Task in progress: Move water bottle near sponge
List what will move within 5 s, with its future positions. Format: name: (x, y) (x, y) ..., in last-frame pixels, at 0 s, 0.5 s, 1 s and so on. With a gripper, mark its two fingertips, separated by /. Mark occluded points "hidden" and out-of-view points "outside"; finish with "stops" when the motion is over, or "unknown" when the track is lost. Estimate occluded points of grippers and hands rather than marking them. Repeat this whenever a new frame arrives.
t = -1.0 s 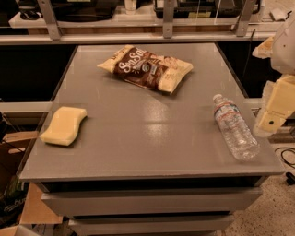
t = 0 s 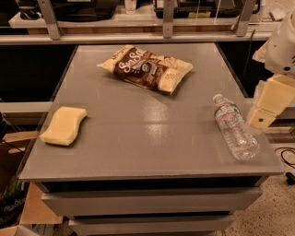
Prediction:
clear plastic water bottle: (236, 128) (236, 128) (236, 128) (236, 128) (236, 128) (236, 128) (234, 127) (231, 127) (229, 127) (230, 119) (228, 113)
robot gripper with yellow fingers: (251, 132)/(254, 58) (233, 131)/(254, 67) (218, 131)/(254, 78) (206, 132)/(254, 90) (198, 135)/(255, 104) (195, 132)/(257, 109) (200, 130)/(253, 113) (207, 129)/(247, 116) (215, 128)/(241, 119) (216, 120)/(242, 112) (214, 114)/(241, 106)

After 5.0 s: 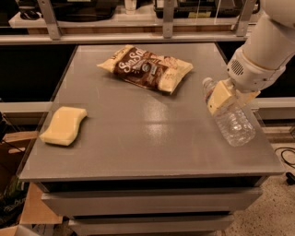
clear plastic water bottle: (228, 113) (217, 110) (191, 107) (167, 106) (152, 106) (140, 112) (127, 116) (113, 120) (98, 119) stops
robot gripper with yellow fingers: (214, 114)/(241, 106) (203, 110)/(231, 105) (176, 107)/(204, 106) (151, 106)/(178, 108) (136, 106)/(162, 109) (124, 112)/(151, 114) (112, 116)/(138, 119) (99, 120)/(124, 123) (84, 119)/(109, 122) stops

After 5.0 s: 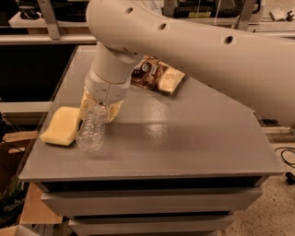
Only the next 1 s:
robot gripper with yellow fingers: (83, 118)/(107, 122) (78, 116)/(118, 123) (58, 106)/(135, 122)

